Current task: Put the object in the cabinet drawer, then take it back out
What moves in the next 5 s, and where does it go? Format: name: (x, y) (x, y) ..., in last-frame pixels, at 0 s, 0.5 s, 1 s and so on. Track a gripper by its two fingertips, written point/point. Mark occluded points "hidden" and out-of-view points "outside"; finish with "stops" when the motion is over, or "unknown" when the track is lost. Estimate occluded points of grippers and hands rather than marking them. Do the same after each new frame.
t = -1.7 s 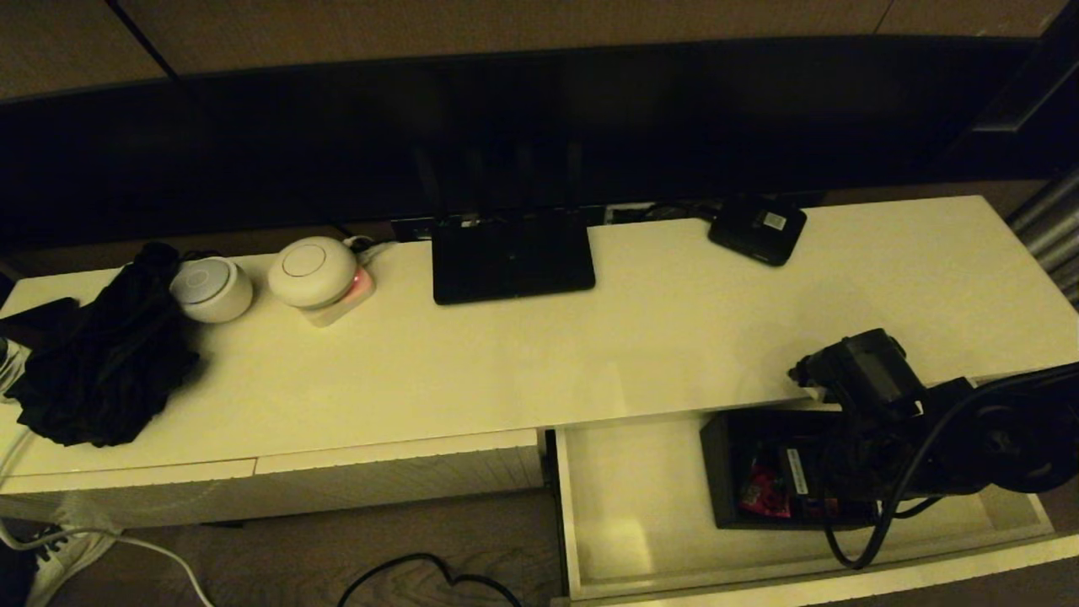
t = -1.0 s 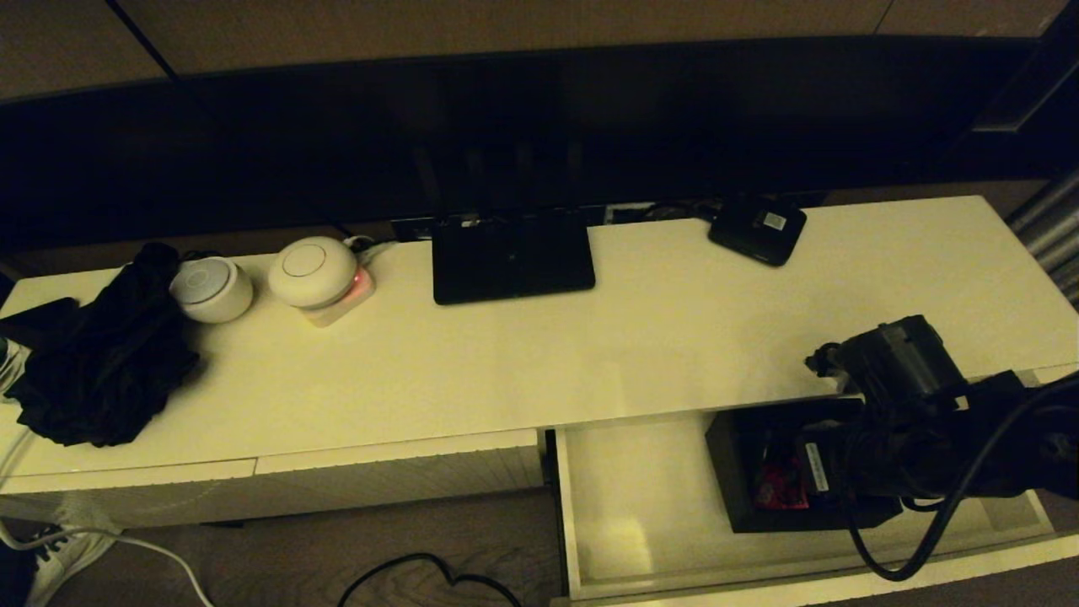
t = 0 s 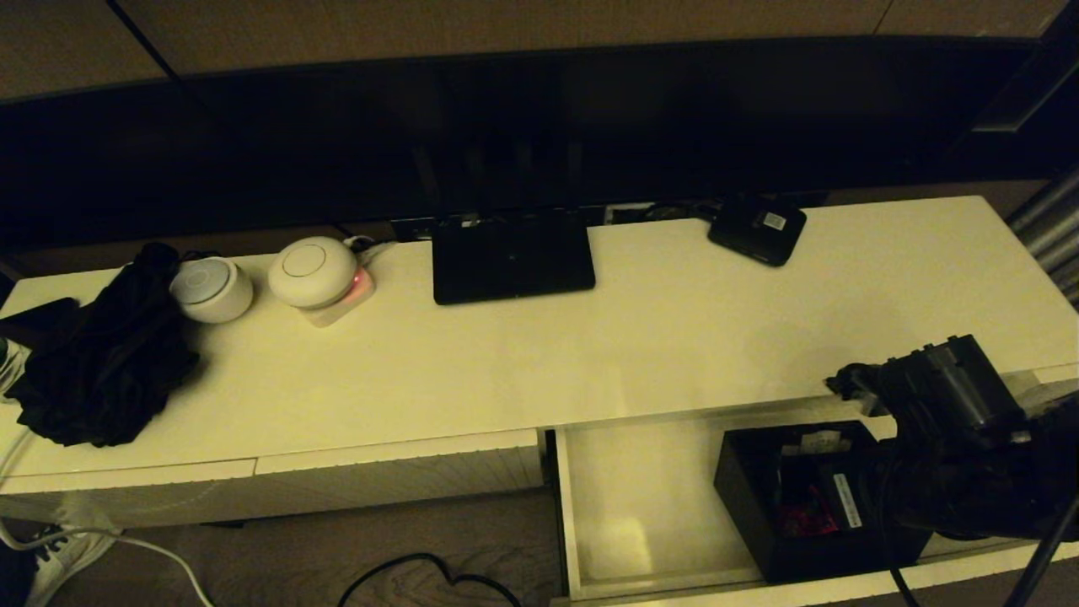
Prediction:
black compartment box: (823, 501) (824, 502) (830, 491) (838, 474) (844, 449) (849, 425) (851, 406) (855, 393) (846, 357) (809, 315) (781, 292)
robot's right gripper: (825, 493)/(828, 492) (830, 504)/(834, 504) (843, 499)/(846, 499) (850, 473)/(853, 473) (858, 444)/(862, 443) (865, 414)/(869, 414) (869, 391)/(873, 391) (880, 388)/(884, 387) (857, 344)/(861, 344) (815, 301)/(819, 301) (788, 292)/(792, 292)

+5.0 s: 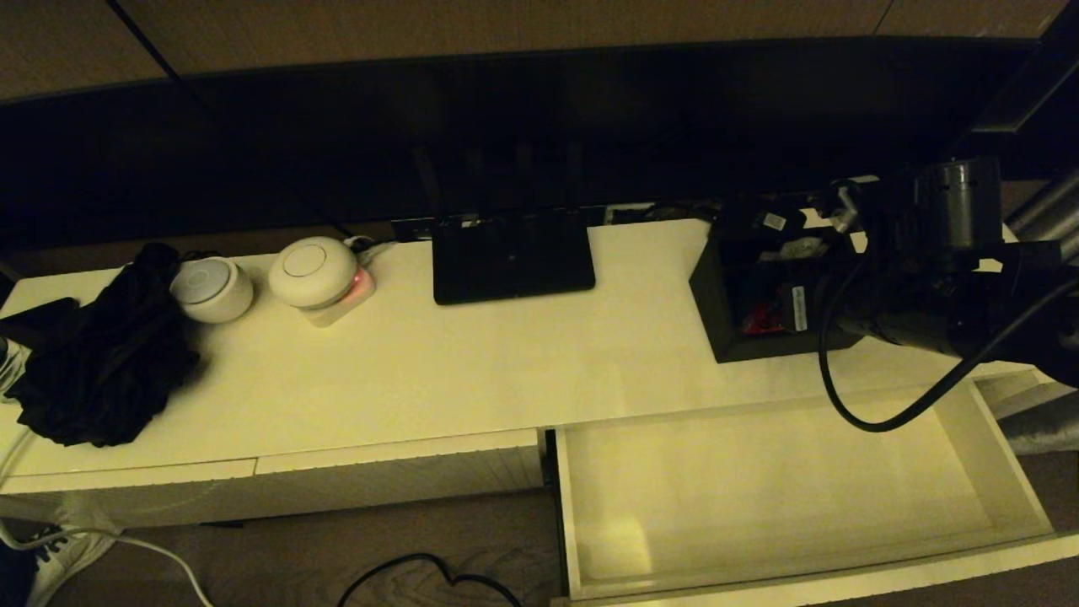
robot's right gripper: (788, 292)/(792, 292) (793, 297)/(796, 297) (775, 298)/(826, 291) (787, 278)/(868, 260) (851, 387)/(920, 348) (891, 463)/(892, 461) (865, 593)/(866, 590) outside outside outside outside

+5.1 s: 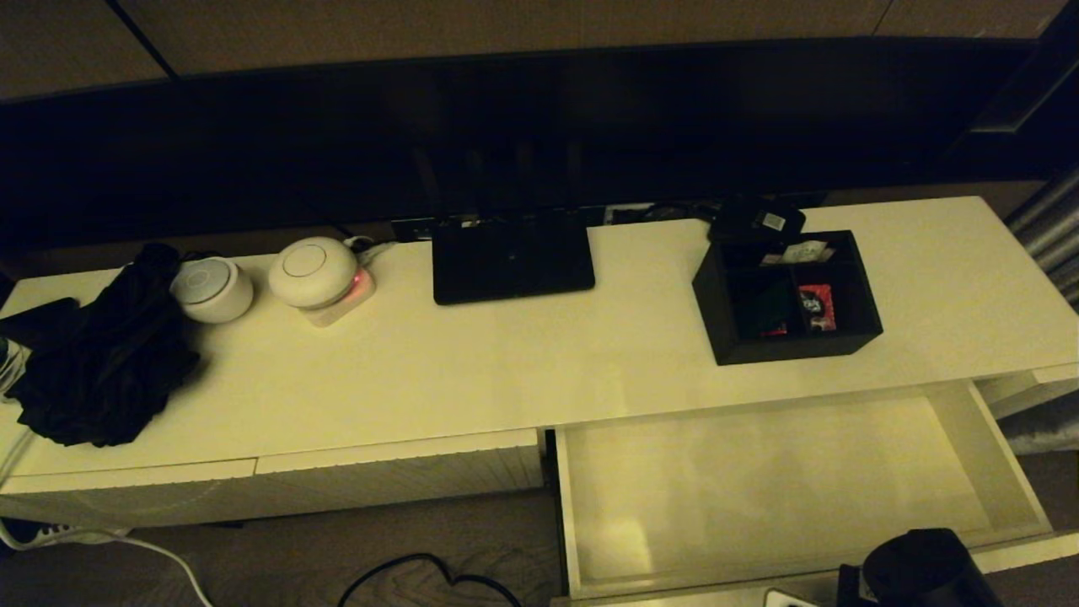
white cabinet drawer: (803, 497) (795, 470) (784, 430) (774, 397) (771, 383) stops
robot's right gripper: outside (782, 563)/(782, 560) (772, 509)/(772, 507) (755, 459)/(756, 458) (749, 438)/(750, 436) (753, 434)/(753, 433) (821, 438)/(822, 436) (1071, 432)/(1073, 430) outside outside outside

